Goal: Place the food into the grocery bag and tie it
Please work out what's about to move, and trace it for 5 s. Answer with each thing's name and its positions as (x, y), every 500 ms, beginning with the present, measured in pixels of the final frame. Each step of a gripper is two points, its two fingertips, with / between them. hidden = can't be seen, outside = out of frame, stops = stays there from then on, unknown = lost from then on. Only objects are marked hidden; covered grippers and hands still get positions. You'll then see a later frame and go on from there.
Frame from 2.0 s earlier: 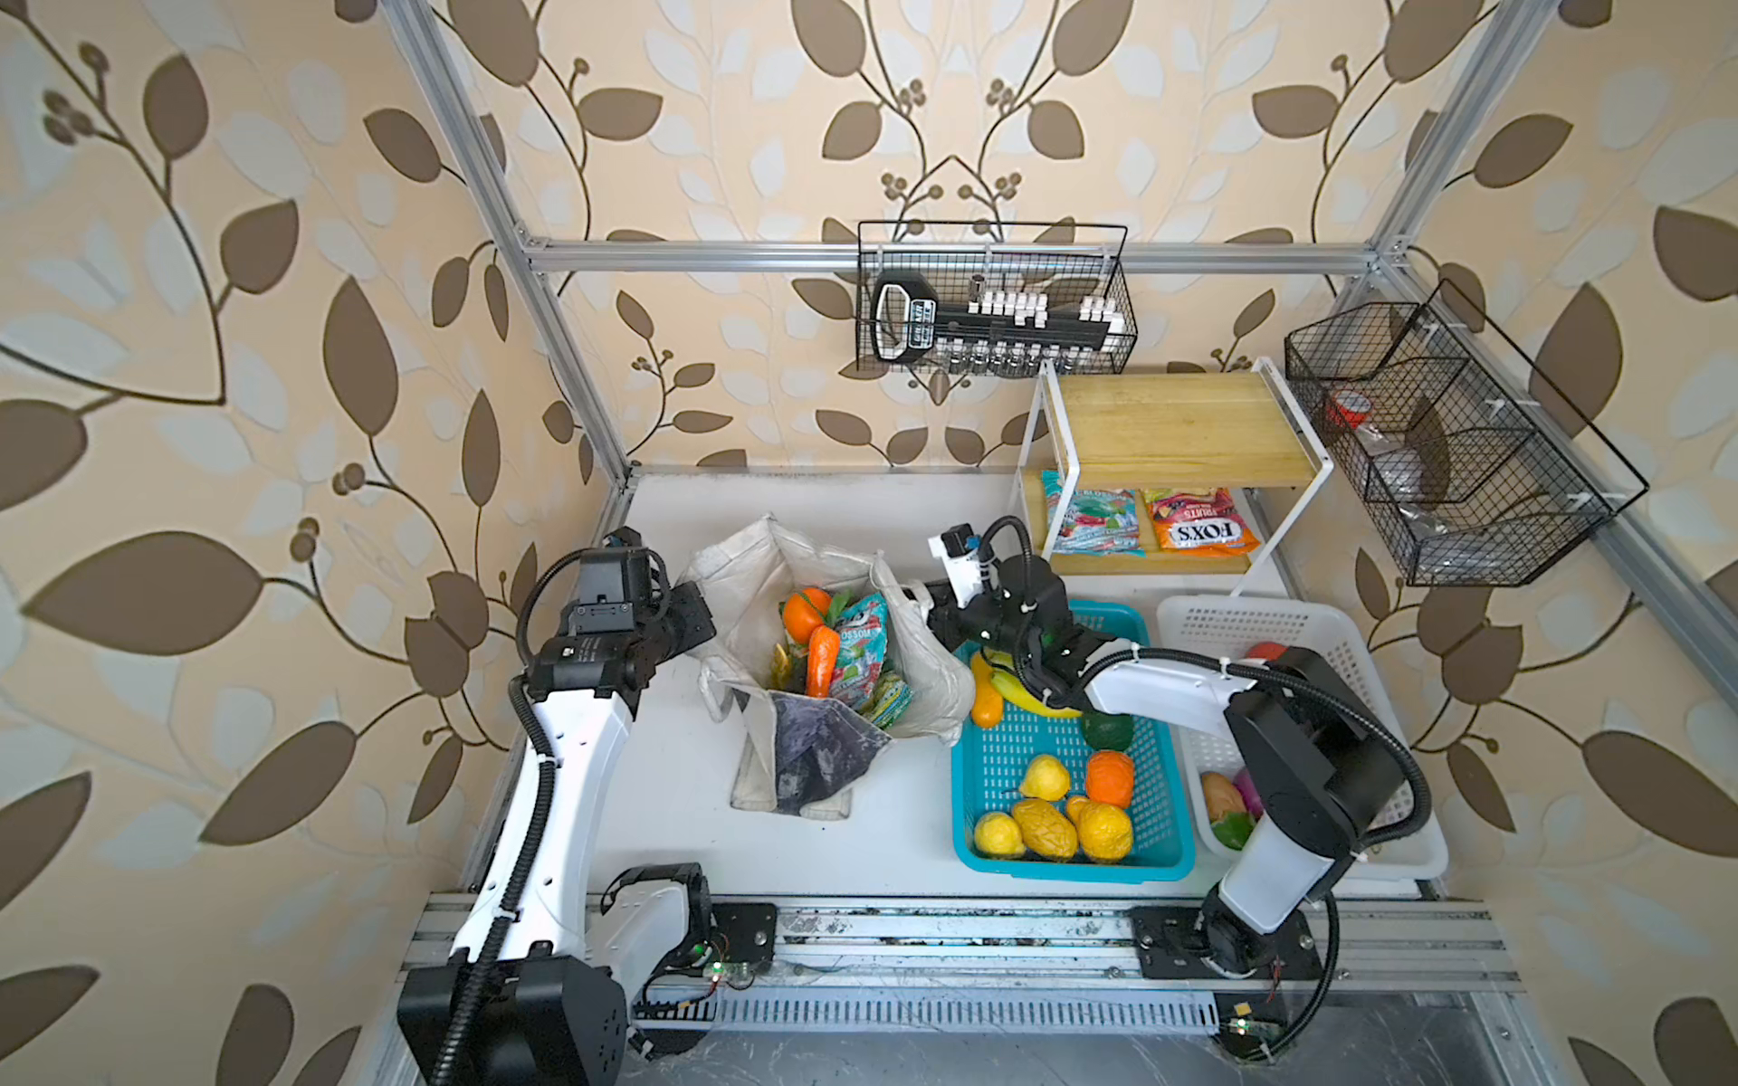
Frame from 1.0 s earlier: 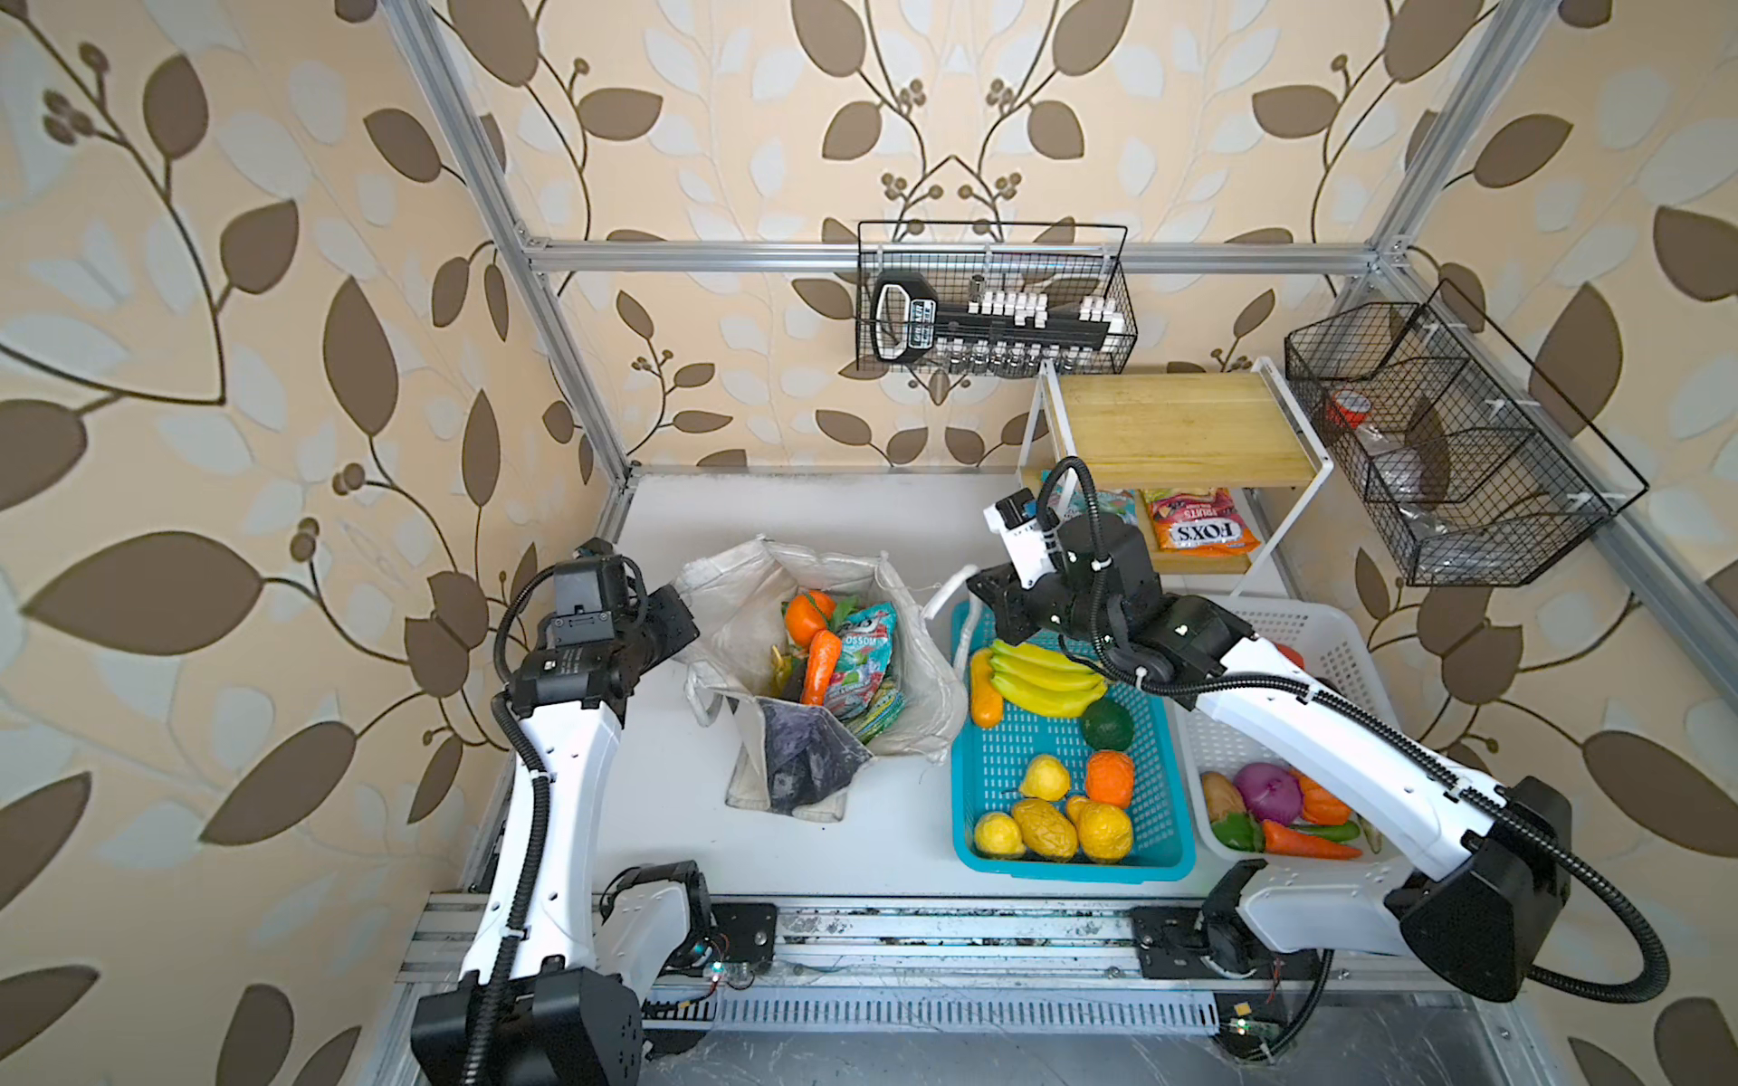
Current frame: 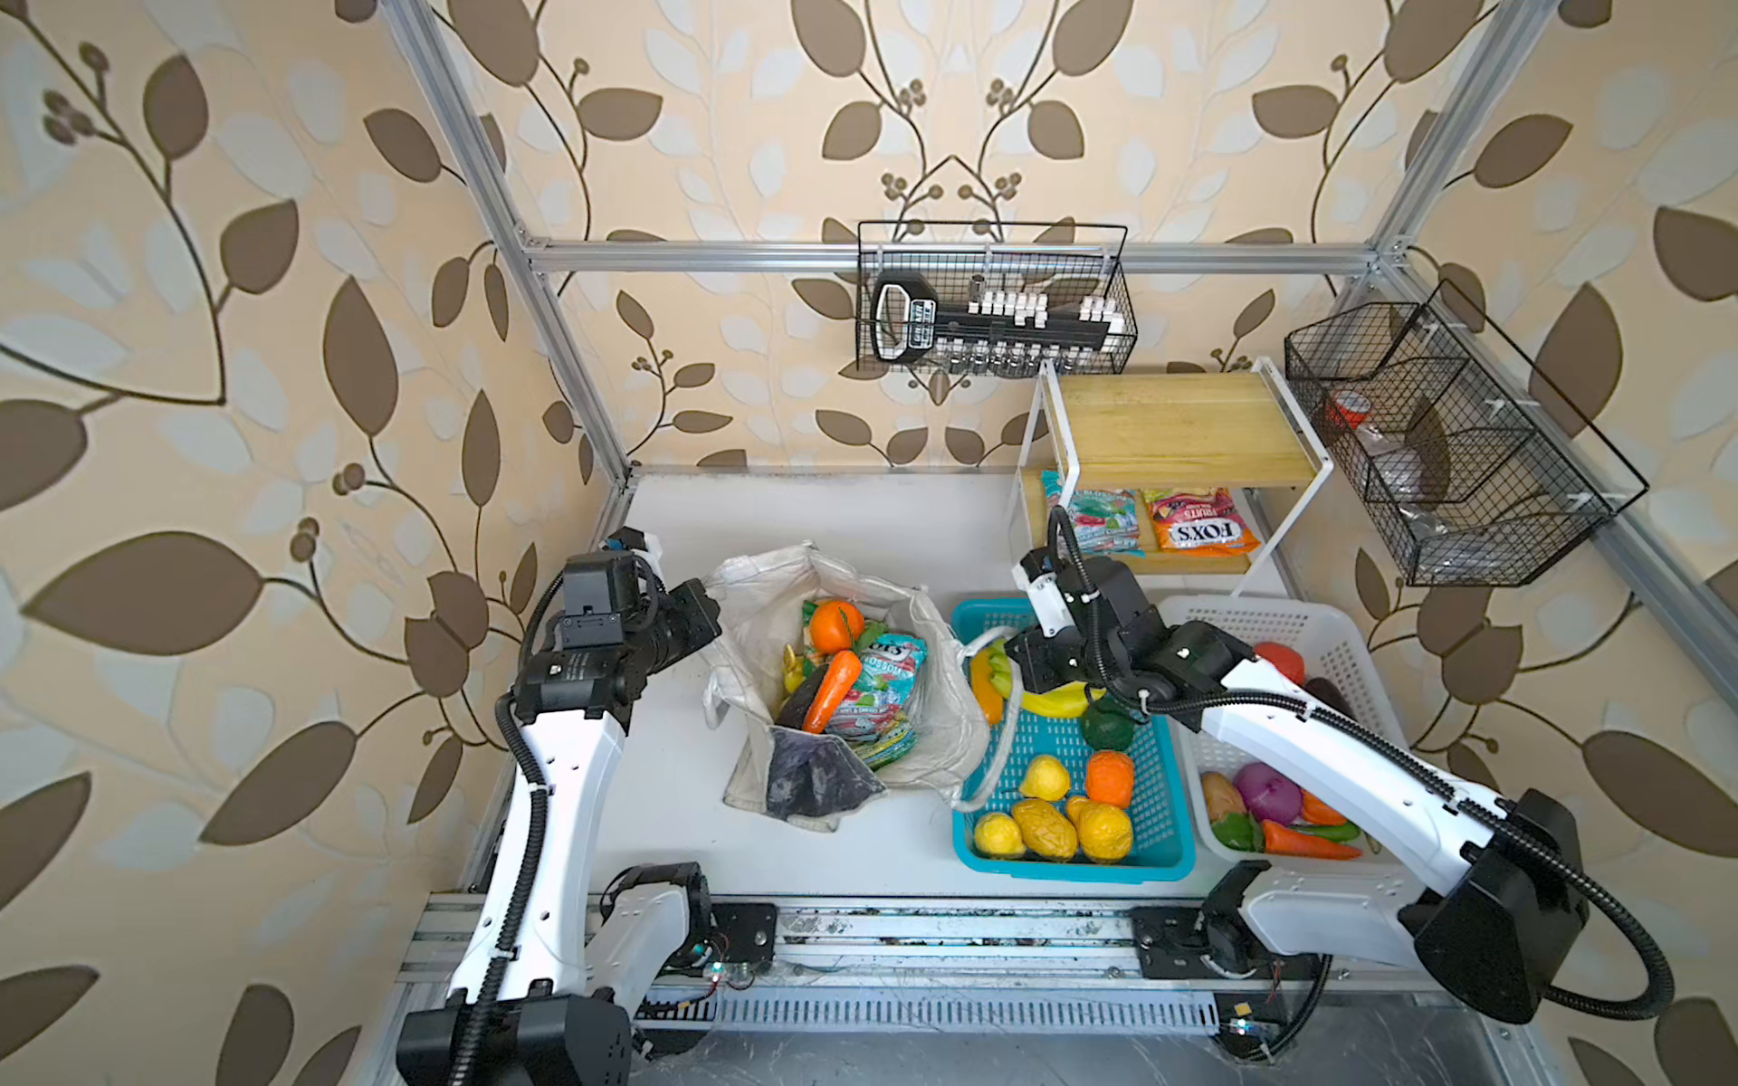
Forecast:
left gripper: (712, 595)/(717, 605) (682, 601)/(688, 612) (677, 602)/(683, 613) (678, 603)/(684, 614) (679, 603)/(684, 614) (679, 603)/(684, 614) (679, 600)/(684, 611) (693, 591)/(698, 602) (736, 567)/(741, 578) (714, 554)/(747, 573) (644, 581)/(690, 592)
right gripper: (1005, 641)/(1008, 649) (971, 626)/(975, 635) (943, 622)/(948, 633) (969, 641)/(979, 665) (967, 681)/(978, 703) (972, 692)/(978, 706) (969, 692)/(975, 700) (1011, 639)/(1014, 647) (1024, 573)/(1026, 581) (983, 597)/(986, 605) (983, 600)/(986, 608)

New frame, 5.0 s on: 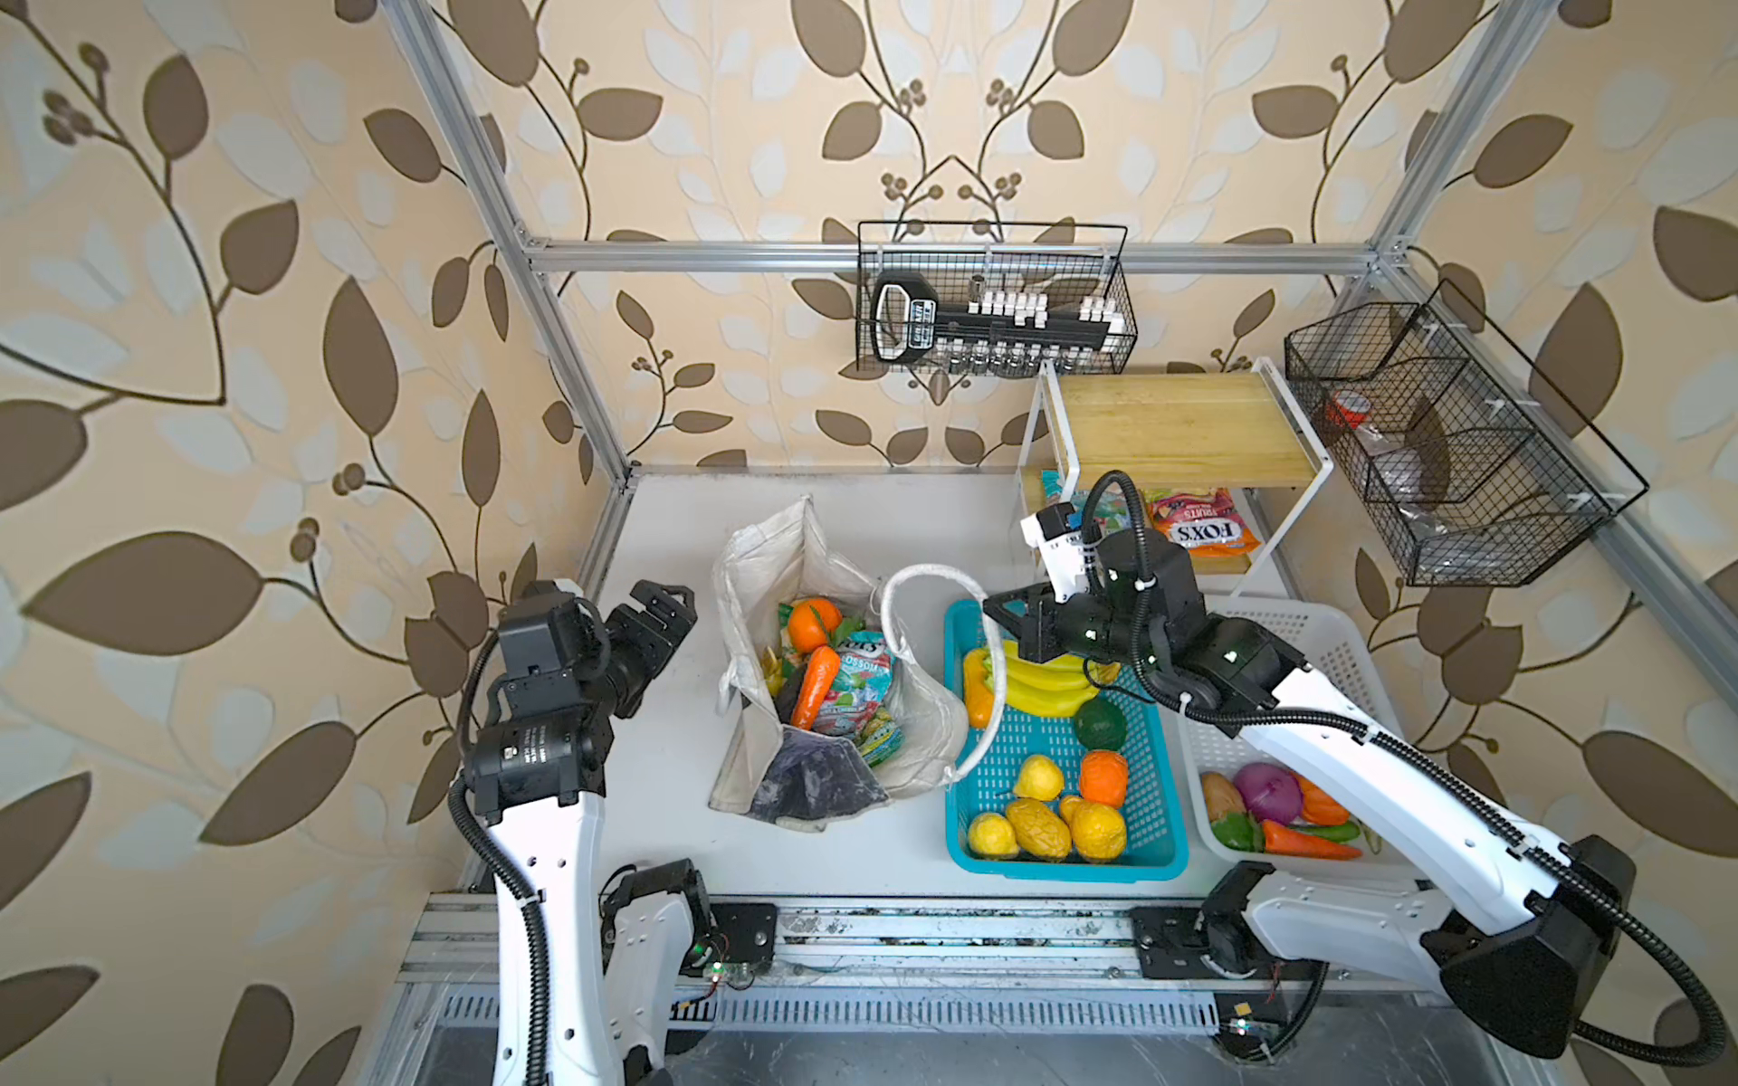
left gripper: (644, 581)/(690, 592) (718, 646)/(718, 702) (725, 648)/(726, 667) (705, 665)/(707, 673) (711, 664)/(712, 672) (717, 662)/(717, 671) (716, 639)/(717, 647) (666, 564)/(669, 572) (702, 504)/(704, 512) (748, 498)/(749, 506) (770, 533)/(770, 541)
right gripper: (983, 600)/(986, 608) (985, 602)/(988, 611) (982, 603)/(985, 611) (977, 603)/(980, 611) (976, 603)/(979, 611) (975, 603)/(978, 611) (967, 608)/(970, 616) (966, 586)/(968, 594) (937, 508)/(940, 517) (871, 512)/(874, 521) (791, 569)/(794, 577)

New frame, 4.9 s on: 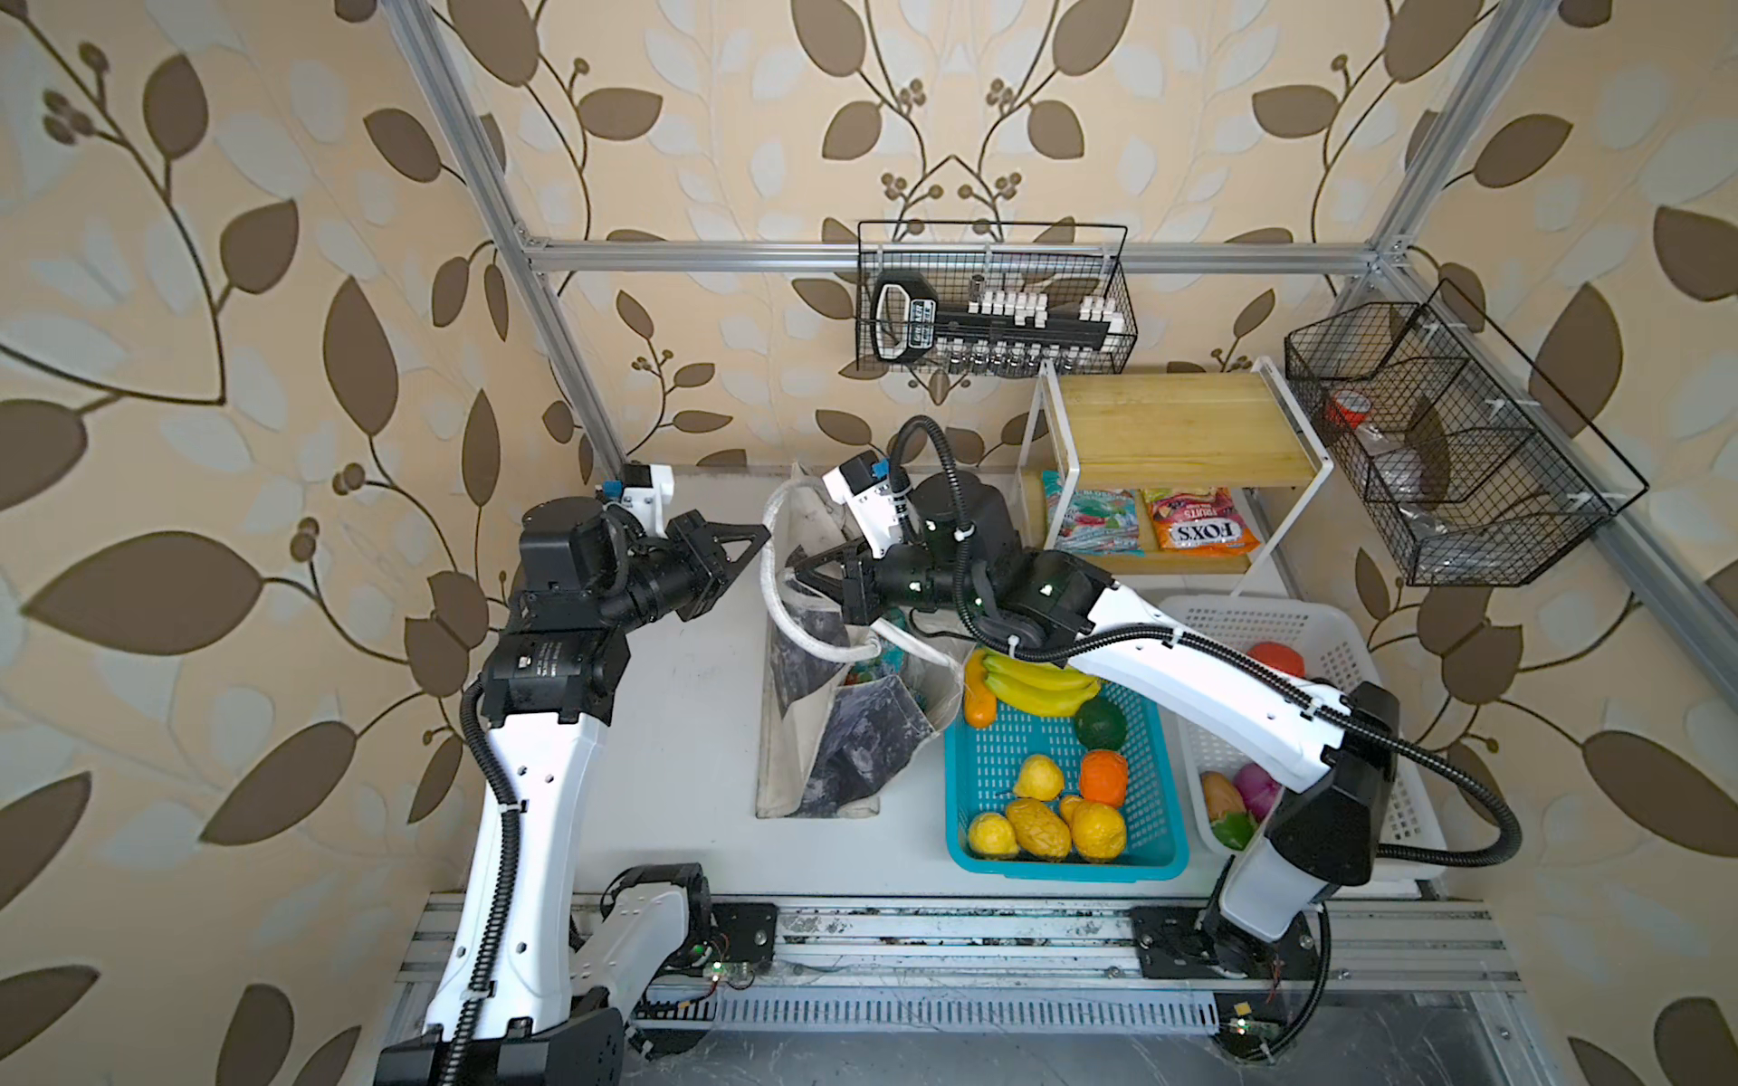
left gripper: (769, 529)/(769, 538) (774, 545)/(774, 553) (781, 564)/(781, 572) (787, 561)/(787, 569) (793, 558)/(793, 566) (804, 557)/(804, 565) (815, 548)/(815, 556) (857, 510)/(859, 518) (953, 497)/(956, 505) (922, 491)/(923, 501) (940, 476)/(940, 487)
right gripper: (793, 565)/(796, 573) (785, 586)/(788, 594) (820, 592)/(820, 603) (870, 605)/(861, 624) (920, 617)/(902, 646) (921, 646)/(904, 676) (899, 659)/(896, 674) (879, 654)/(882, 663) stops

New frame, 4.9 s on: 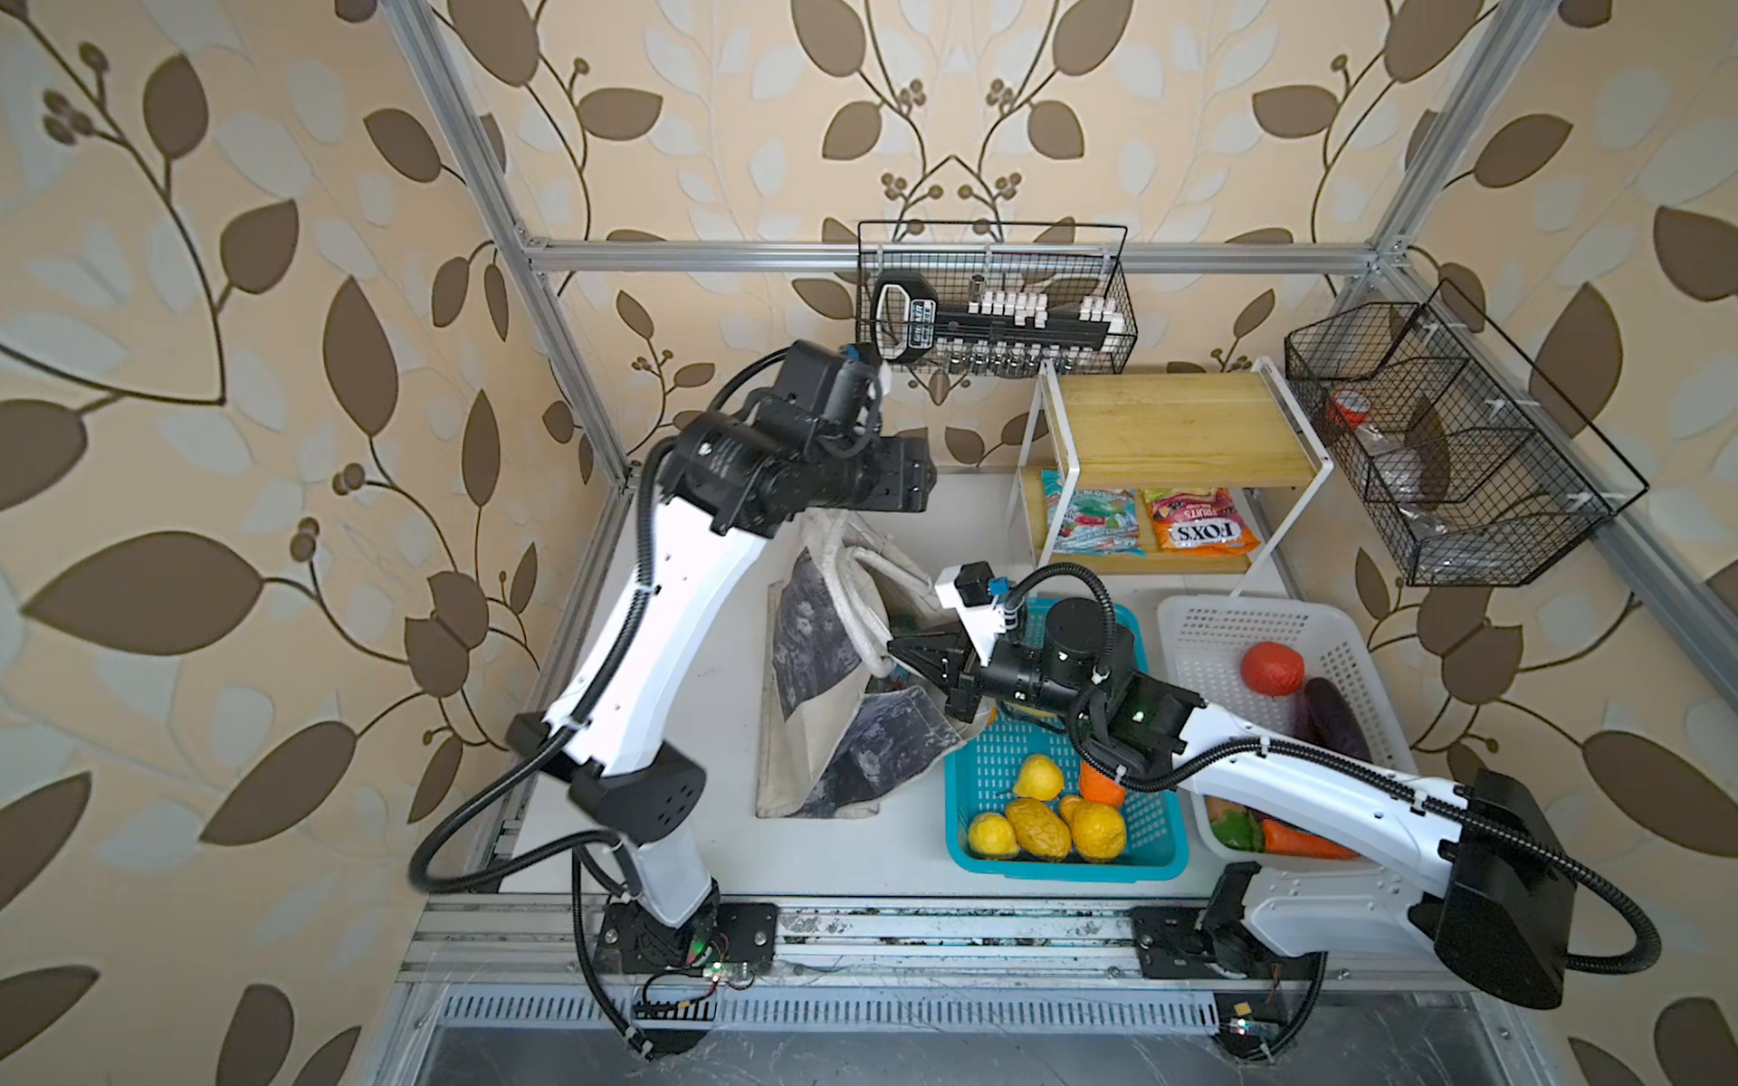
left gripper: (931, 472)/(931, 483) (994, 500)/(994, 510) (958, 516)/(958, 525) (916, 496)/(916, 506) (853, 503)/(853, 514) (846, 520)/(848, 529) (897, 527)/(899, 535) (875, 513)/(875, 521) (867, 503)/(867, 512) (855, 512)/(855, 520) (844, 527)/(844, 535)
right gripper: (885, 643)/(888, 652) (904, 654)/(907, 662) (897, 638)/(900, 646) (885, 639)/(888, 647) (881, 641)/(884, 649) (884, 642)/(886, 650) (885, 645)/(888, 653) (913, 613)/(905, 638) (904, 585)/(881, 633) (863, 608)/(857, 671) (833, 633)/(844, 706)

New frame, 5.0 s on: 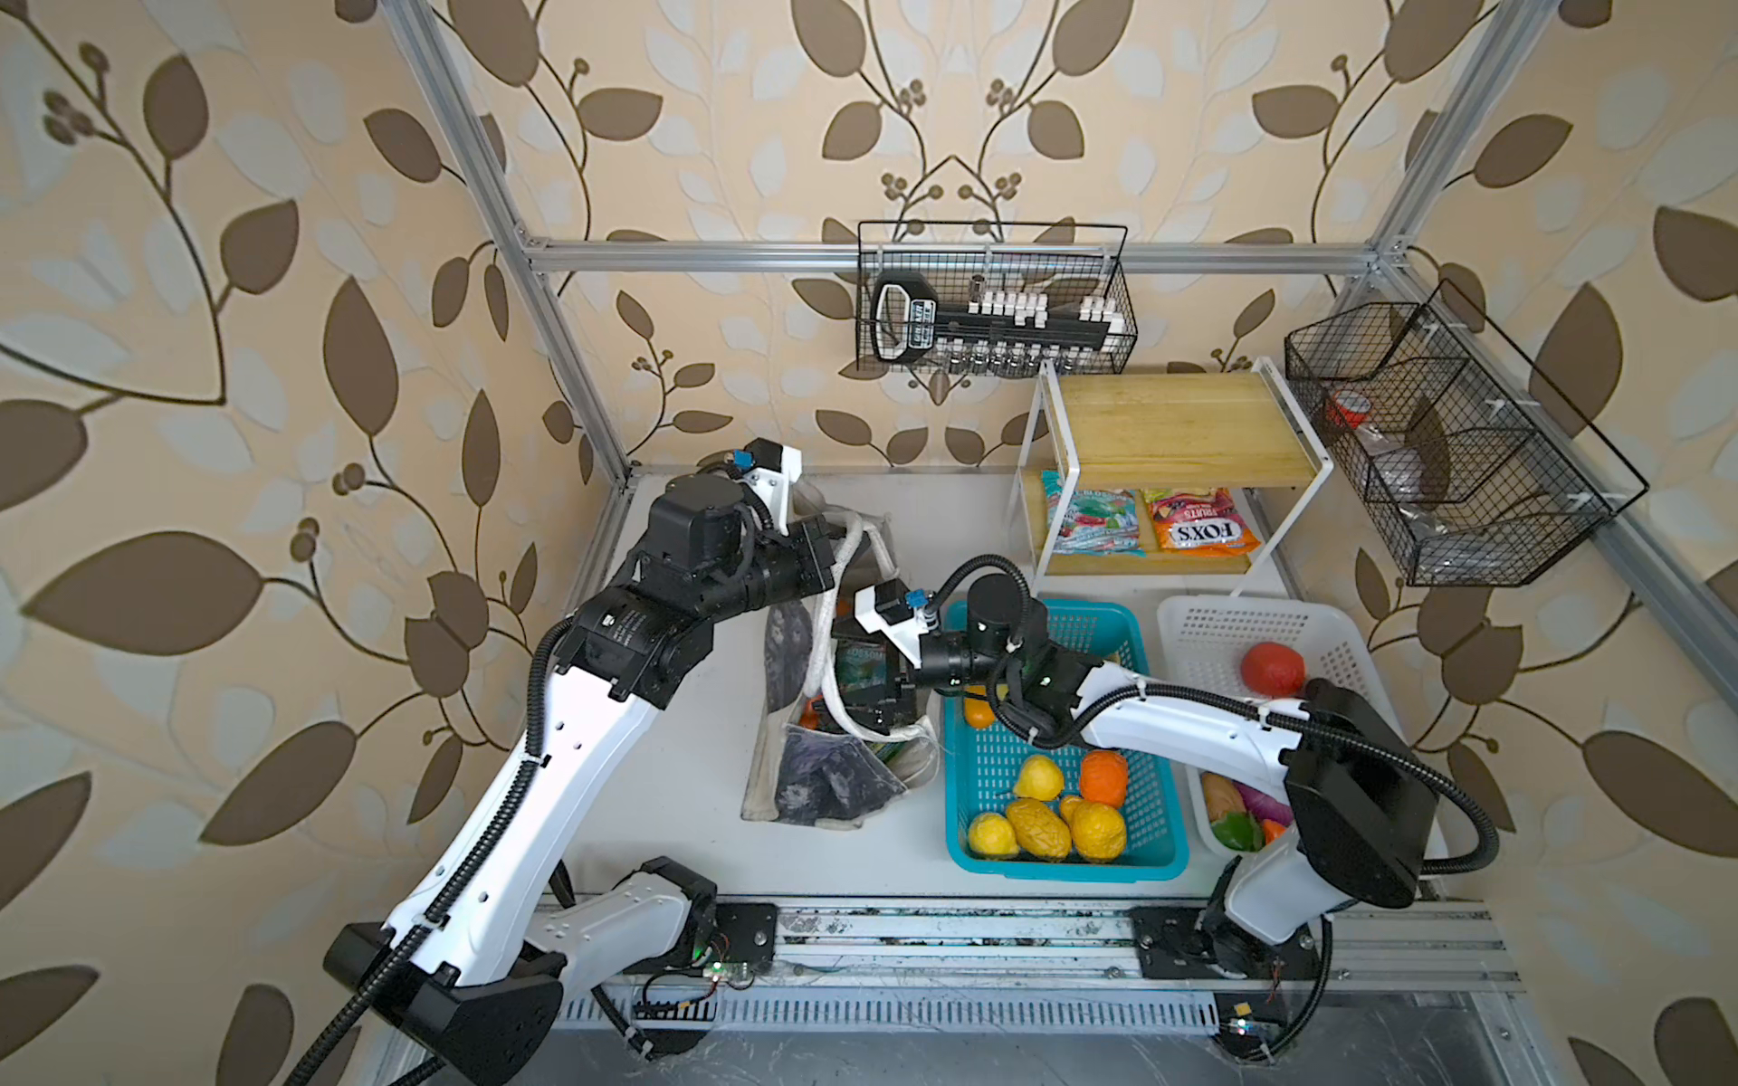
cream canvas grocery bag: (842, 673) (842, 673) (842, 672) (846, 659) (843, 644) (833, 630) stops
left gripper: (844, 527)/(844, 535) (844, 527)/(844, 535) (820, 530)/(820, 539) (759, 544)/(759, 555) (726, 544)/(726, 555) (706, 543)/(706, 554) stops
right gripper: (834, 633)/(844, 706) (821, 637)/(836, 703) (826, 642)/(837, 679) (896, 620)/(900, 631) (934, 577)/(937, 585) (925, 547)/(927, 555) (917, 531)/(920, 539) (922, 535)/(925, 543) (898, 553)/(900, 561) (871, 565)/(874, 573) (827, 587)/(832, 595)

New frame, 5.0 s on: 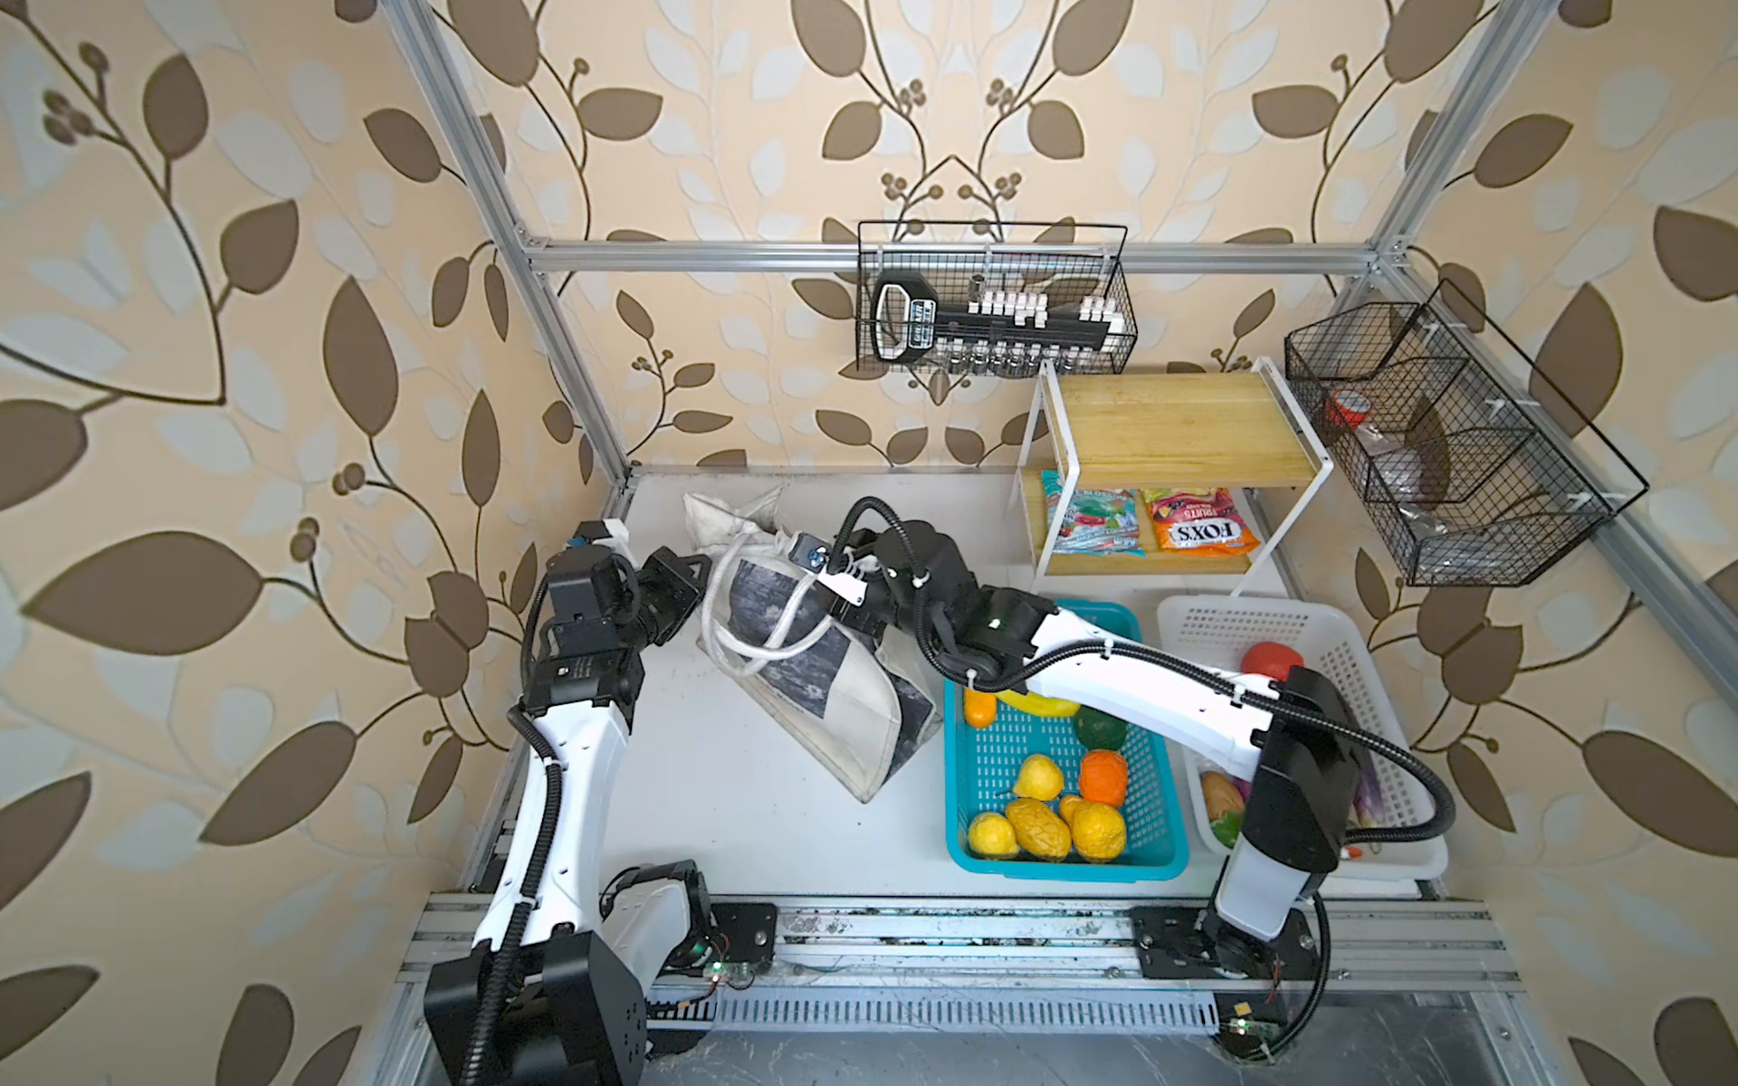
left gripper: (709, 557)/(709, 567) (709, 557)/(709, 567) (714, 557)/(714, 567) (718, 563)/(718, 572) (702, 554)/(714, 559) (668, 537)/(697, 538) (660, 567)/(695, 568) (687, 633)/(716, 636) (726, 639)/(745, 644) (736, 654)/(755, 656) (741, 646)/(760, 646)
right gripper: (823, 589)/(828, 597) (837, 580)/(842, 588) (929, 527)/(931, 535) (927, 533)/(929, 541) (921, 533)/(927, 545) (943, 530)/(956, 544) (1037, 554)/(1052, 569) (1156, 604)/(1165, 618) (1180, 628)/(1196, 639) (1157, 632)/(1173, 646) (1155, 626)/(1171, 643)

